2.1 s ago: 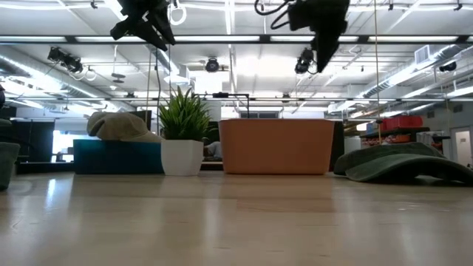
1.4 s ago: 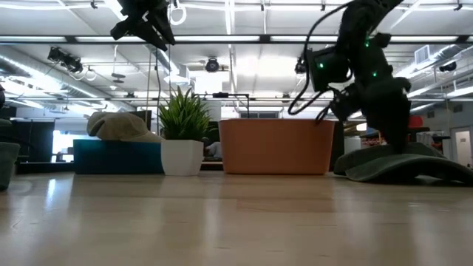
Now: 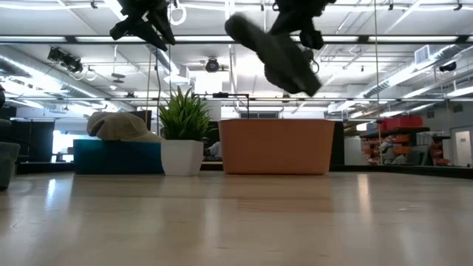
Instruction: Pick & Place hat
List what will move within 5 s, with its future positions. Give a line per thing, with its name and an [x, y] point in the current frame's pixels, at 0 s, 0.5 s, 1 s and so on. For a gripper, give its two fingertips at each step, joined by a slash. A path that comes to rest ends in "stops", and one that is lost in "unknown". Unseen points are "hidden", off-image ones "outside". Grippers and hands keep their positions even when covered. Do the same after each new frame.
dark green cap: [276, 56] [275, 102] hidden hidden hidden hidden hidden hidden hidden hidden hidden
robot's left gripper: [167, 50]/[175, 45] [167, 50]/[175, 45] [167, 50]/[174, 45] [166, 51]/[174, 45] [169, 41]/[174, 31] [68, 19]/[71, 1] outside outside outside outside outside
robot's right gripper: [272, 36]/[272, 37] [271, 83]/[272, 83] [269, 125]/[270, 125] [266, 127]/[273, 130] [265, 91]/[273, 96] [266, 81]/[273, 85] stops

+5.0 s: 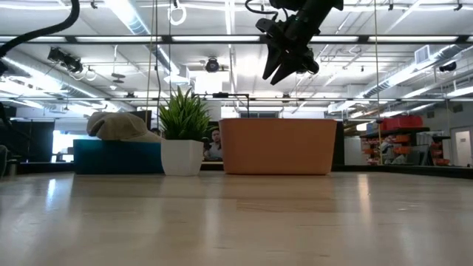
dark green cap: [1, 161] [4, 143] [87, 49] [186, 47] [199, 45] [204, 44] [201, 44] [198, 45] [195, 47] [200, 45] [205, 44]
robot's left gripper: outside outside [67, 23]/[66, 23] [158, 42]/[157, 42] [181, 40]/[181, 40] [175, 40]/[174, 40] [174, 41]/[173, 42] [168, 43]/[167, 43] [169, 42]/[168, 42] [181, 35]/[180, 36] [184, 35]/[183, 35]
robot's right gripper: [265, 79]/[272, 83] [264, 78]/[271, 83] [261, 46]/[266, 59] [255, 13]/[260, 30] [233, 44]/[240, 59] [229, 51]/[235, 64] [242, 62]/[246, 74] [239, 31]/[236, 43] [225, 21]/[215, 37] [212, 32]/[205, 42] [227, 48]/[217, 58]

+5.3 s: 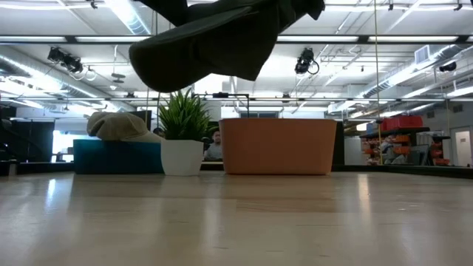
dark green cap: [208, 43] [216, 38] [239, 41] [267, 47] [288, 63] [295, 95] [297, 118] [299, 125] [301, 126] hidden hidden
robot's left gripper: [189, 33]/[188, 34] [202, 28]/[199, 29] [209, 24]/[202, 24] [210, 24]/[209, 25] [213, 30]/[216, 32] [220, 33]/[226, 34] [219, 36]/[226, 37] [219, 38]/[226, 39] [219, 39]/[226, 39] [219, 39]/[226, 39] [200, 2]/outside
robot's right gripper: [224, 52]/[219, 58] [226, 60]/[226, 61] [241, 71]/[241, 71] [262, 46]/[262, 47] [305, 34]/[305, 34] [295, 80]/[295, 80] [282, 103]/[282, 103] [292, 106]/[288, 103] [293, 105]/[293, 105] [294, 143]/[294, 143] [298, 94]/[298, 94]

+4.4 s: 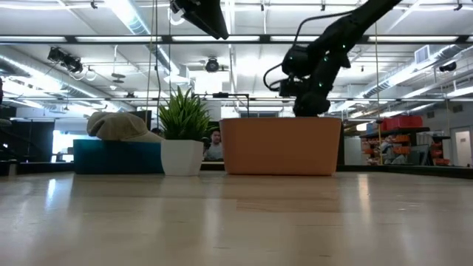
robot's left gripper: [219, 39]/[226, 39] [208, 15]/[216, 11] [158, 7]/outside [144, 47]/[148, 35] [135, 68]/[136, 55] [126, 61]/[126, 49] [129, 78]/[128, 67] [128, 85]/[127, 76] stops
robot's right gripper: [293, 137]/[293, 137] [299, 115]/[299, 115] [313, 17]/[313, 17] [348, 22]/[348, 22] [362, 37]/[362, 37] [382, 20]/[382, 20] [378, 42]/[378, 42] [376, 51]/[376, 51] [365, 67]/[365, 67] [359, 76]/[359, 77] [359, 76]/[359, 77]

